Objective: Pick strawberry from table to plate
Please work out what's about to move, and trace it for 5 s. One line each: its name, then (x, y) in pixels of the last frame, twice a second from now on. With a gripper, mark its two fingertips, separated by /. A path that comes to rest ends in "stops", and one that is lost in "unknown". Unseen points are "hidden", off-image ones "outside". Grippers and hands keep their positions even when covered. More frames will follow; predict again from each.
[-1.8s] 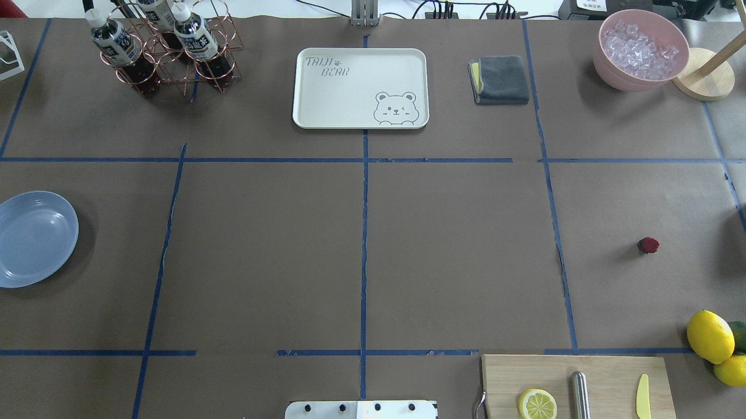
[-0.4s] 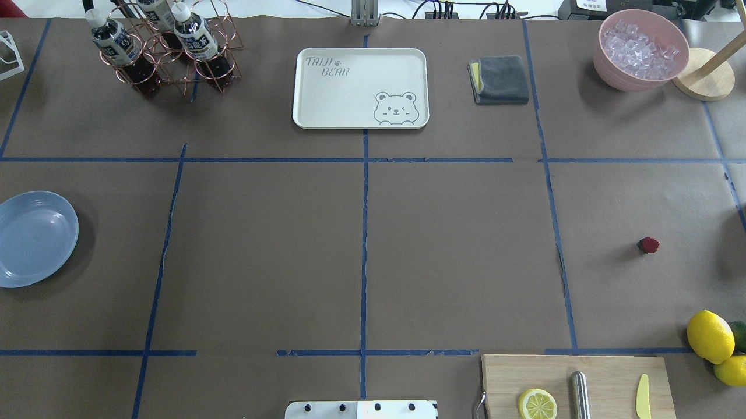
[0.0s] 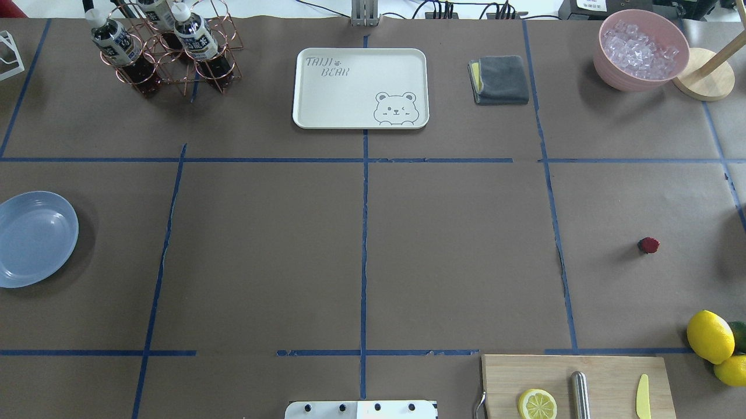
light blue plate: (28, 239) (28, 239) (28, 239) (28, 239) (28, 239) (40, 239) (106, 221) (224, 182) (329, 213) (363, 233) (364, 235)
robot's left gripper: outside outside outside outside outside/(0, 235) (0, 232)/(4, 233) (41, 208)/(43, 209) (166, 164)/(168, 164) (300, 214)/(302, 214) (316, 229)/(318, 229) (313, 228)/(321, 229)

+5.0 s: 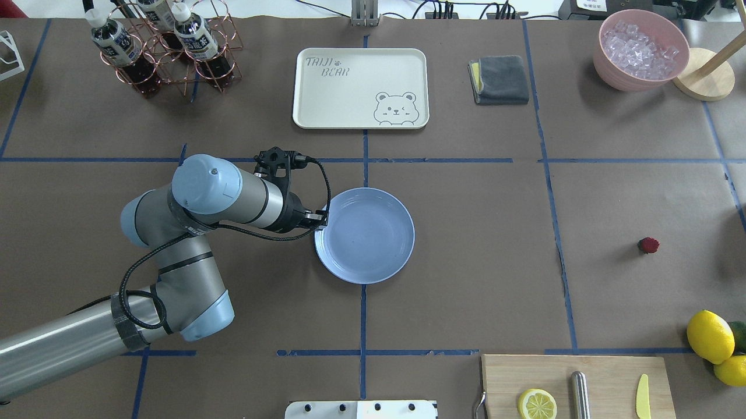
red strawberry: (648, 246) (648, 246) (648, 246) (648, 246) (648, 246) (648, 246) (648, 246) hidden hidden hidden (452, 192)
robot's left gripper: (313, 228)/(321, 229) (228, 166)/(263, 176) (9, 94)/(50, 117) outside outside outside outside outside outside outside outside
robot's right gripper: outside outside (719, 132)/outside (651, 159)/(691, 146) (631, 209)/(671, 196) (630, 230)/(668, 218) (635, 240)/(671, 228) (630, 249)/(660, 237) (632, 245)/(644, 240) (563, 216)/(575, 212) (439, 192)/(453, 190)

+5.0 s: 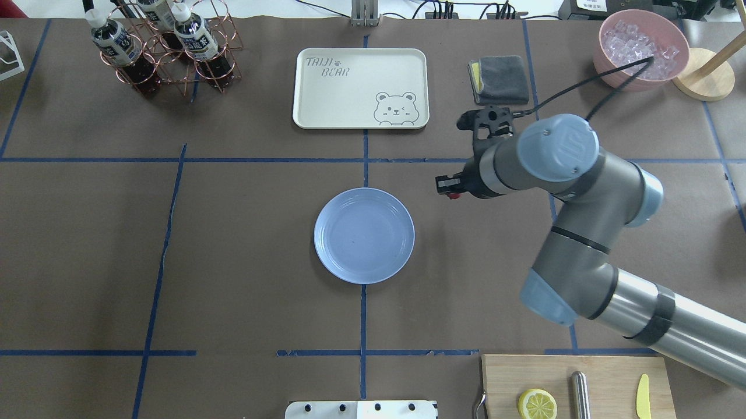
red strawberry: (452, 192) hidden hidden hidden hidden hidden (366, 236) stops
robot's right gripper: (442, 192)/(456, 190) (377, 213)/(393, 211) (358, 233)/(373, 232) (357, 240)/(372, 238) (357, 237)/(373, 235) (354, 212)/(397, 207) (486, 144)/(529, 131) (710, 119)/outside outside outside outside

